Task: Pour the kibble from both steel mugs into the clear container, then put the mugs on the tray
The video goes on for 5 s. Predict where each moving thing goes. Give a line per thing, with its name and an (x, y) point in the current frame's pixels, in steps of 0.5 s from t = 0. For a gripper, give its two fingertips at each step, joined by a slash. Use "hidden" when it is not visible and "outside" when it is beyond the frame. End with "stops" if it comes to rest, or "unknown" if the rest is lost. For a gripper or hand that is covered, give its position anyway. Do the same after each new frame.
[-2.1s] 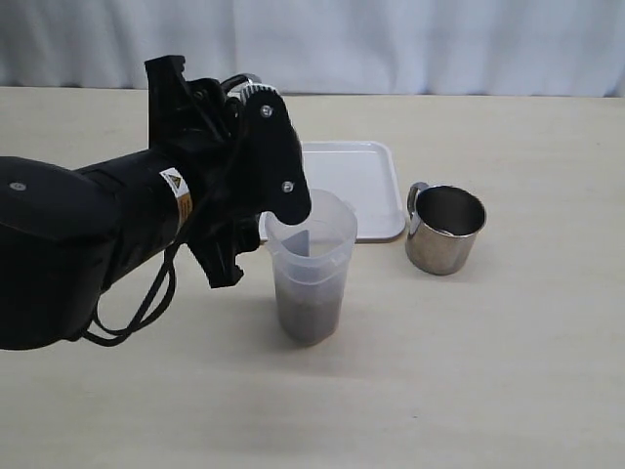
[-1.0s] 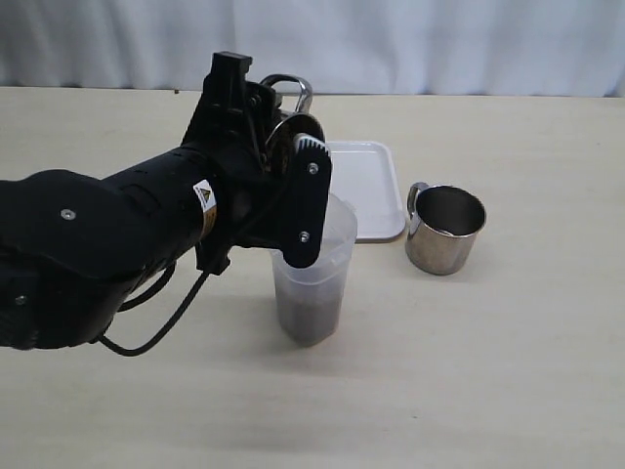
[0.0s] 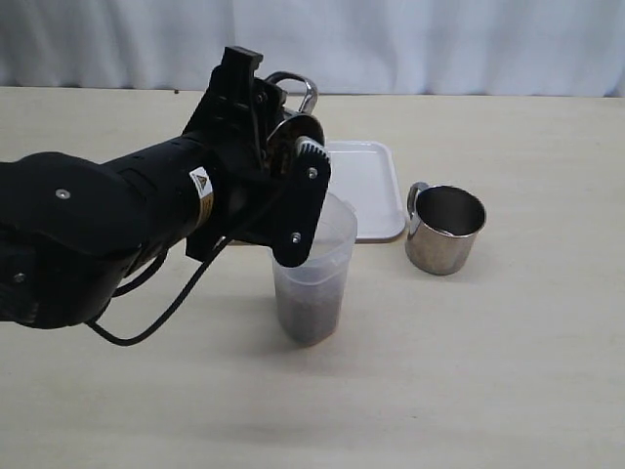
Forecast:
steel mug: (270, 133) (284, 141) (286, 142) (290, 135) (294, 128) (296, 124) (297, 122) (300, 123) (304, 126) (307, 128) (308, 131)
robot's left gripper: (280, 102)/(264, 168) (298, 108)/(271, 170) (301, 110)/(270, 168) (307, 101)/(272, 158) (304, 104)/(267, 158) (316, 88)/(277, 143) (319, 89)/(276, 139) (331, 93)/(285, 141) (339, 99)/(288, 141) (344, 106)/(287, 138) (358, 106)/(296, 134)

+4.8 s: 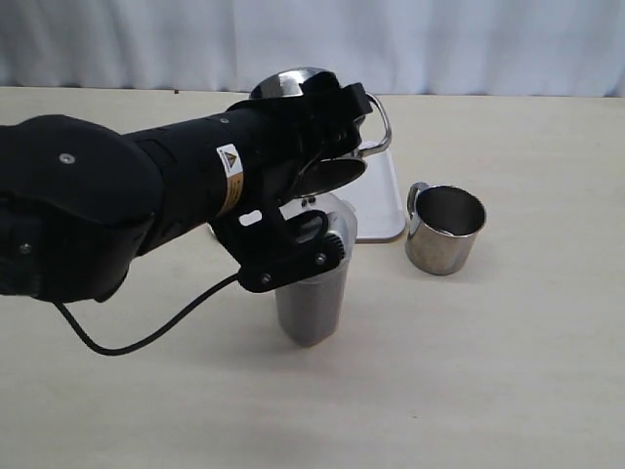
steel mug: (310, 130) (306, 133) (302, 126) (299, 122) (273, 106) (220, 56) (218, 43) (254, 72) (281, 106) (283, 114) (297, 152)
robot's left gripper: (354, 108)/(294, 137) (354, 115)/(289, 139) (360, 112)/(290, 134) (347, 106)/(275, 129) (303, 61)/(246, 105) (221, 13)/(224, 89) (220, 19)/(247, 80) (270, 25)/(274, 104) (308, 72)/(277, 142) (323, 65)/(274, 124) (341, 128)/(279, 161)

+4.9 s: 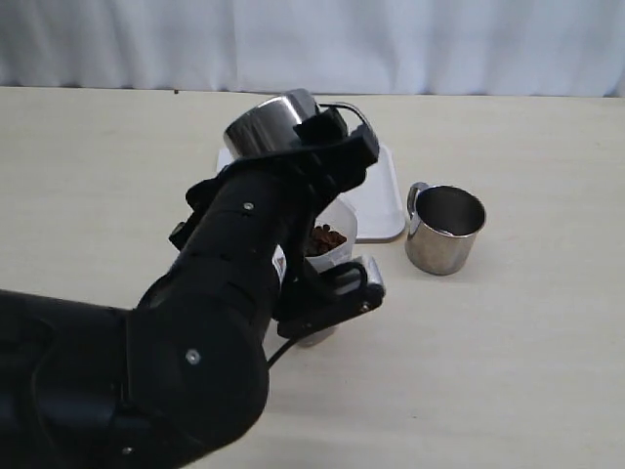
steel mug: (291, 147) (322, 173) (324, 185) (317, 183) (307, 119) (295, 97) (280, 126) (264, 155) (258, 168) (255, 172) (252, 171)
robot's left gripper: (334, 120)/(274, 156) (372, 151)/(303, 177) (367, 155)/(297, 178) (352, 148)/(282, 168) (364, 122)/(296, 154) (276, 3)/(289, 81) (245, 102)/(269, 136) (271, 149)/(294, 177) (267, 165)/(291, 192) (262, 145)/(291, 176) (234, 86)/(271, 117)

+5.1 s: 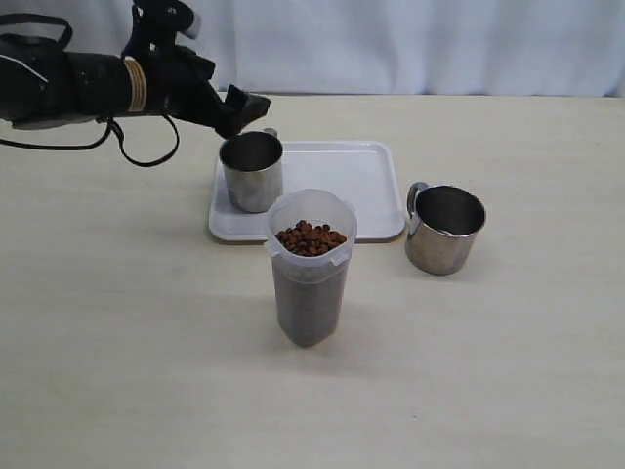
robot's left gripper: (229, 72)/(269, 99) (68, 7)/(68, 7) outside outside outside outside outside outside outside stops

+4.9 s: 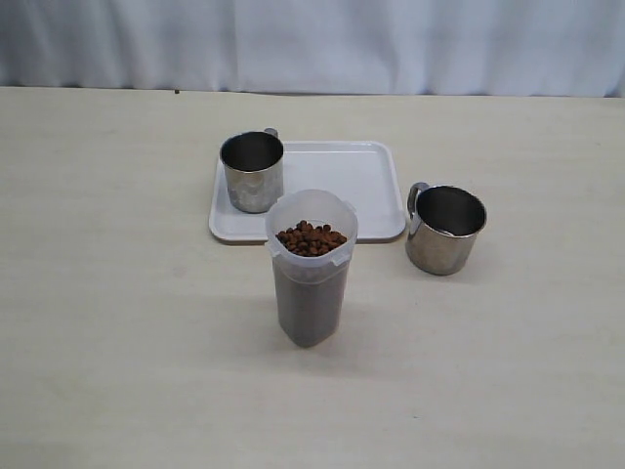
steel mug: (445, 229) (445, 229) (445, 229) (446, 226) (448, 199) (404, 163) (371, 167) (370, 180) stops
robot's right gripper: outside outside outside (417, 224)/(461, 206) (408, 212)/(446, 191) (351, 137)/(388, 111) (326, 176)/(359, 153) (323, 173)/(359, 149) (354, 126)/(398, 102) (451, 139)/(456, 136) (523, 237)/(528, 234)

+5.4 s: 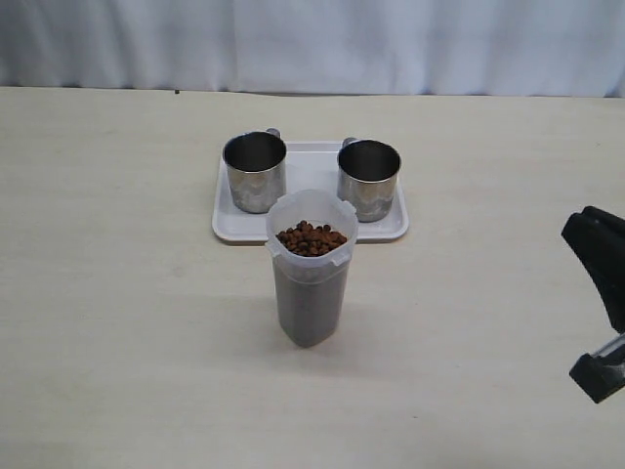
robot's right gripper: (574, 226)/(580, 222) outside outside outside outside outside outside stops

